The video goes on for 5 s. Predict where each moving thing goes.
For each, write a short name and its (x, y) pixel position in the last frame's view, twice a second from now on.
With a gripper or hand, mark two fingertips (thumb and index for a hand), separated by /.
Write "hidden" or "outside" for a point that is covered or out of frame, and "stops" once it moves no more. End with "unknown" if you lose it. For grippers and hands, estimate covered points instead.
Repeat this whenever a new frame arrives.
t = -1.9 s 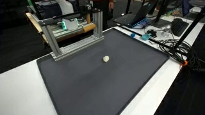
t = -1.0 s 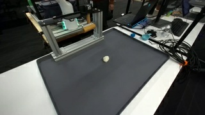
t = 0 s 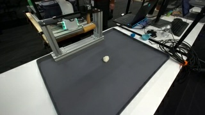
gripper: outside (81, 3)/(92, 2) (81, 6)/(92, 5) (81, 8)/(92, 7) (84, 9)/(92, 7) (84, 9)/(90, 7) (84, 9)/(90, 7) (83, 9)/(89, 7) (84, 7)/(92, 5) (84, 5)/(94, 3) (83, 3)/(94, 3)

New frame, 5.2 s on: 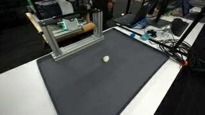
gripper: (83, 3)/(94, 3) (83, 4)/(93, 3) (80, 6)/(91, 4) (80, 6)/(91, 4) (83, 7)/(91, 5) (83, 7)/(89, 6) (82, 6)/(89, 5) (82, 7)/(89, 6) (82, 7)/(89, 6) (82, 5)/(93, 3) (84, 4)/(94, 2)

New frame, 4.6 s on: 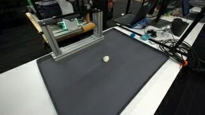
gripper: (83, 4)/(93, 3) (84, 4)/(94, 2) (84, 6)/(94, 4) (83, 8)/(91, 7) (84, 9)/(91, 8) (82, 8)/(91, 6) (84, 8)/(90, 7) (82, 8)/(90, 6) (83, 8)/(89, 7) (81, 6)/(91, 5) (83, 7)/(91, 5)

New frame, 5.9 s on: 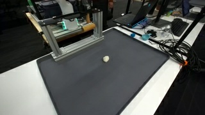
wooden hand roller: (88, 24) (88, 24) (88, 24) (88, 24) (88, 24) (88, 24) (88, 24) (89, 24) (98, 25) (106, 30) (106, 37)
human hand: (109, 7)/(110, 9) (109, 7)/(110, 9) (109, 7)/(110, 9) (109, 7)/(110, 9) (109, 7)/(110, 9) (109, 7)/(110, 9) (109, 7)/(110, 9) (109, 7)/(110, 9) (112, 7)/(114, 9) (116, 9)/(118, 10) (117, 9)/(119, 11)
gripper: (81, 5)/(90, 3) (83, 4)/(91, 3) (84, 4)/(93, 2) (84, 6)/(93, 4) (83, 6)/(91, 4) (82, 7)/(90, 6) (83, 7)/(89, 6) (84, 7)/(89, 6) (91, 5)/(96, 4) (105, 10)/(110, 10) (103, 15)/(110, 14)

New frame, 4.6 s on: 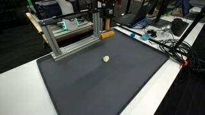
wooden hand roller: (107, 31) (106, 38) (104, 49) (105, 49) (107, 51) (106, 52) (104, 53) (104, 53) (105, 53) (106, 56) (106, 58)
piece of white dough: (106, 59) (106, 59) (106, 59) (106, 59) (106, 59) (106, 60) (105, 61) (105, 61) (105, 61) (105, 62) (105, 63)
human hand: (117, 9)/(119, 11) (117, 9)/(119, 11) (121, 11)/(123, 12) stops
gripper: (105, 11)/(111, 11) (103, 18)/(109, 17) (102, 32)/(108, 31) (103, 34)/(109, 33) (103, 36)/(110, 35) (103, 36)/(109, 35) (101, 38)/(108, 37) (99, 37)/(106, 36) (102, 37)/(108, 36) (104, 40)/(111, 40) (104, 43)/(111, 43)

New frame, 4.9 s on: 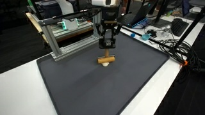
wooden hand roller: (106, 57) (106, 58) (106, 61) (105, 67) (102, 71) (100, 62) (106, 57) (106, 58) (106, 57) (103, 54) (102, 51)
gripper: (104, 42)/(111, 42) (104, 44)/(111, 44) (102, 47)/(110, 48) (101, 51)/(109, 52) (98, 55)/(106, 55) (95, 44)/(103, 44) (103, 40)/(111, 40) (105, 42)/(112, 42) (103, 41)/(110, 41) (100, 40)/(106, 40) (99, 40)/(106, 39)

